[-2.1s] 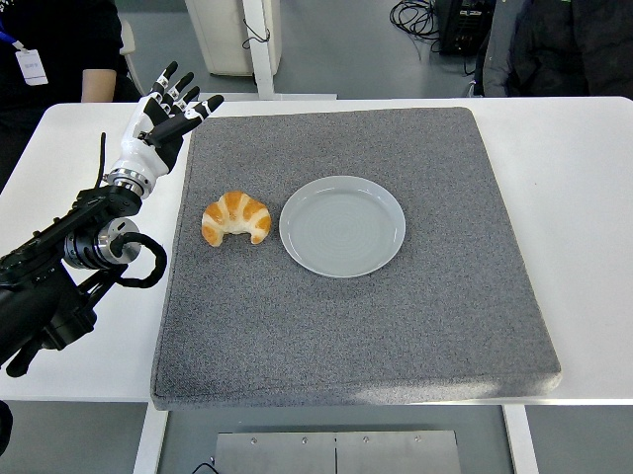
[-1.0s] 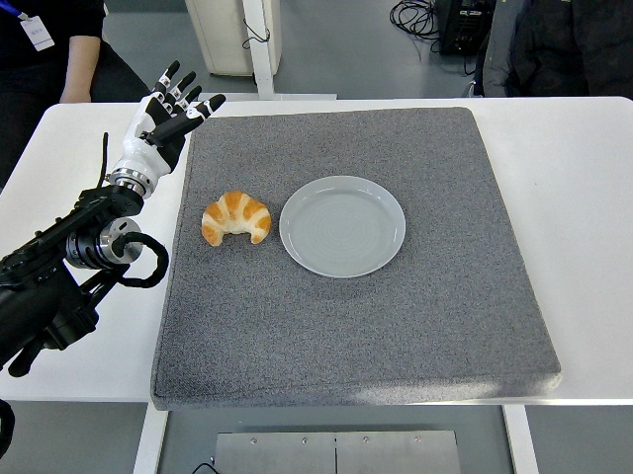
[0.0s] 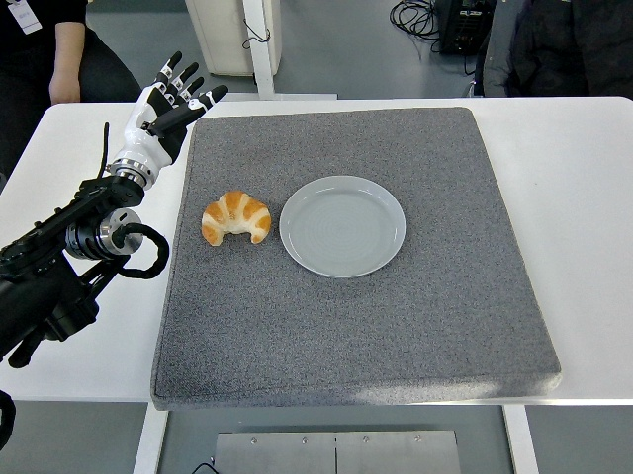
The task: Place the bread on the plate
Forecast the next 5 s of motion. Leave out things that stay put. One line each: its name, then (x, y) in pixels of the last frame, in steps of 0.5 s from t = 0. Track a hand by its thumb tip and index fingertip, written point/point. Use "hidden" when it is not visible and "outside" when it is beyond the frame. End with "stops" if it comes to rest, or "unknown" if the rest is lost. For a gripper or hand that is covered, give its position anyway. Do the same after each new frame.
croissant: (236, 215) (236, 215) (236, 215) (236, 215) (236, 215) (236, 215) (236, 215) (236, 215) (237, 214) (238, 204) (233, 173)
white and black robot hand: (226, 89)/(180, 53) (242, 72)/(202, 26) (240, 134)/(224, 55) (216, 192)/(224, 108) (211, 227)/(228, 145) (231, 236)/(247, 155) (235, 238)/(250, 159) (249, 238)/(262, 164) (249, 235)/(262, 176) (250, 223)/(263, 191) (244, 193)/(259, 160)
human hand on the left: outside outside outside outside outside outside (42, 80)/(39, 90) (62, 104)/(61, 118) stops

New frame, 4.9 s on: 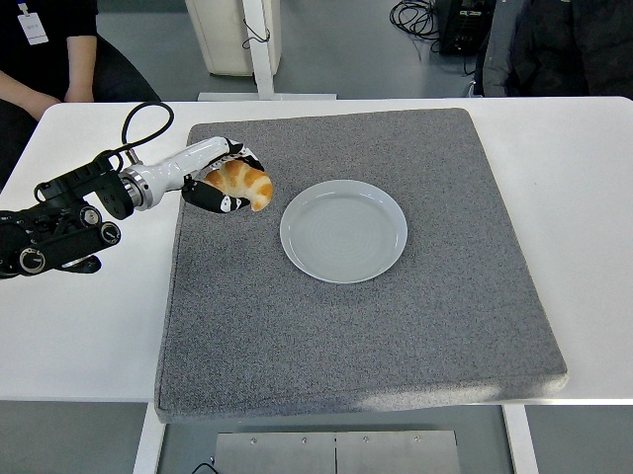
croissant: (238, 183) (214, 136) (214, 78) (277, 65) (356, 72) (360, 132) (358, 189) (344, 218) (331, 222) stops
white and black robot hand: (249, 202)/(264, 170) (226, 157)/(242, 124) (226, 101)/(242, 65) (287, 91)/(308, 53) (363, 98)/(389, 61) (365, 155)/(394, 125) (362, 210)/(390, 183) (347, 238)/(373, 213) (336, 242)/(360, 217) (333, 241)/(357, 215) (337, 237)/(362, 198)

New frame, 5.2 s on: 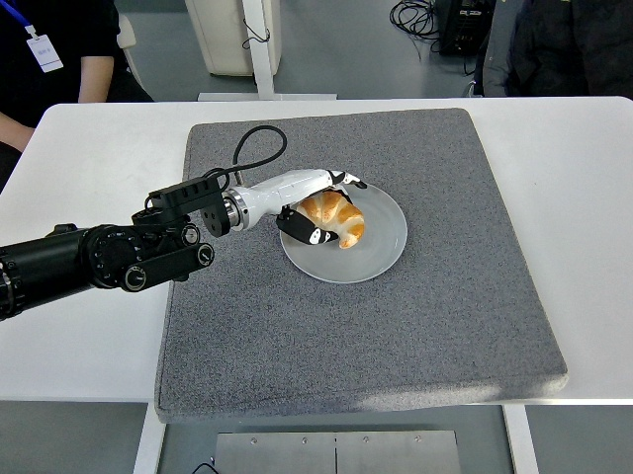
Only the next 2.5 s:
white and black robot hand: (338, 236)/(366, 187) (339, 233)/(369, 168) (330, 166)/(337, 81) (282, 83)/(249, 12) (244, 72)/(200, 18) (240, 91)/(199, 49)
human hand on the right: outside outside outside (175, 135)/(203, 127) (177, 133)/(187, 135) outside

